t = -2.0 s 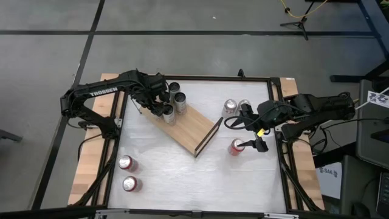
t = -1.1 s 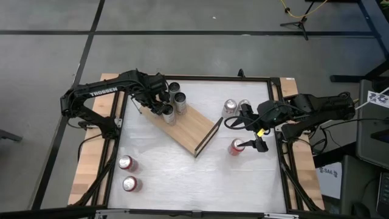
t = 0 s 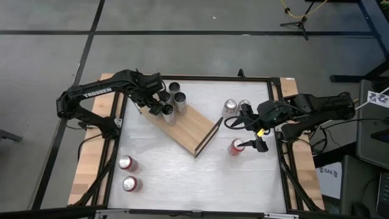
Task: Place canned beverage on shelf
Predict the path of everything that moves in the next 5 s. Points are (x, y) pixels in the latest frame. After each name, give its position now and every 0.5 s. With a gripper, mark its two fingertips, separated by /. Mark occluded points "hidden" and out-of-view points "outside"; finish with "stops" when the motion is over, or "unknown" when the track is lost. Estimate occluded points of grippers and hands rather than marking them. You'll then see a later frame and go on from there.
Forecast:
robot's left gripper: (146, 105)/(156, 112) (142, 109)/(152, 113) (138, 131)/(149, 136) (129, 153)/(142, 158) (118, 162)/(133, 165) (117, 162)/(132, 165) (121, 163)/(135, 166) (122, 163)/(135, 167) (122, 164)/(136, 166) (125, 162)/(137, 165) (127, 162)/(138, 164)

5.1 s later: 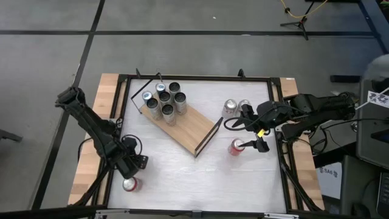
red soda can: hidden (156, 155) (176, 143) (190, 132) (194, 124) (191, 120) stops
robot's left gripper: (130, 160)/(141, 163) (146, 150)/(156, 154) (168, 137)/(176, 141) (182, 127)/(189, 132) (186, 116)/(194, 124) (184, 116)/(192, 124) (185, 116)/(192, 125) stops

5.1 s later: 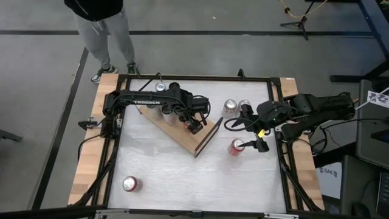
robot's left gripper: (185, 117)/(194, 127) (185, 112)/(194, 122) (191, 125)/(197, 136) (191, 131)/(196, 141) (191, 128)/(197, 137) (192, 129)/(196, 136) (192, 122)/(196, 128) (193, 123)/(196, 128) (186, 124)/(190, 130) (186, 117)/(190, 123) (186, 114)/(190, 120)

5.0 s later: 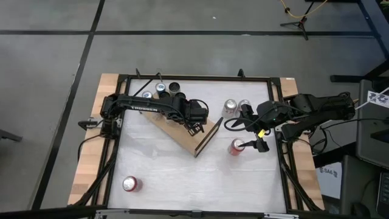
red soda can: (236, 147) (236, 147) (236, 147) (236, 147) (236, 147) hidden hidden hidden hidden (225, 139) (211, 115)
robot's left gripper: (186, 114)/(190, 120) (185, 118)/(190, 124) (181, 139)/(184, 146) (178, 150)/(180, 157) (178, 150)/(181, 157) (178, 150)/(182, 158) (178, 151)/(182, 158) (179, 149)/(182, 157) (179, 149)/(182, 156) (180, 148)/(183, 155) (181, 144)/(185, 150)
robot's right gripper: (238, 146)/(232, 128) (238, 146)/(232, 128) (243, 152)/(237, 135) (243, 156)/(236, 140) (244, 154)/(233, 142) (244, 151)/(232, 141) (245, 150)/(234, 141) (244, 150)/(235, 141) (244, 152)/(235, 143) (235, 139)/(226, 127) (220, 116)/(214, 103)

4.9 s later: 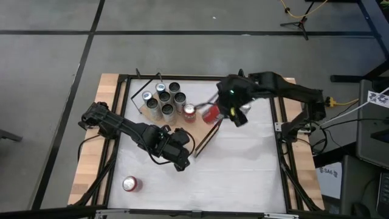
red soda can: (212, 114) (205, 120) (202, 122) stops
robot's left gripper: (181, 144)/(185, 151) (180, 145)/(184, 152) (176, 153)/(179, 161) (175, 155)/(178, 162) (175, 155)/(178, 162) (175, 155)/(178, 162) (175, 155)/(178, 162) (175, 155)/(178, 162) (179, 150)/(182, 157) (194, 127)/(197, 133) (204, 104)/(207, 111)
robot's right gripper: (222, 117)/(216, 104) (213, 121)/(207, 110) (209, 124)/(204, 113) (207, 123)/(202, 113) (206, 124)/(201, 113) (206, 125)/(201, 114) (207, 126)/(200, 113) (207, 125)/(201, 112) (210, 118)/(203, 104) (228, 103)/(224, 84) (242, 111)/(238, 93)

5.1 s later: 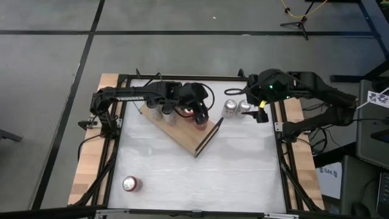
robot's left gripper: (203, 102)/(207, 108) (203, 99)/(206, 105) (204, 105)/(206, 117) (203, 106)/(202, 121) (201, 107)/(201, 122) (203, 110)/(202, 124) (202, 109)/(203, 123) (201, 111)/(201, 125) (201, 112)/(201, 126) (201, 113)/(201, 124) (200, 119)/(201, 130)
robot's right gripper: (241, 113)/(239, 95) (237, 120)/(235, 103) (234, 118)/(231, 101) stops

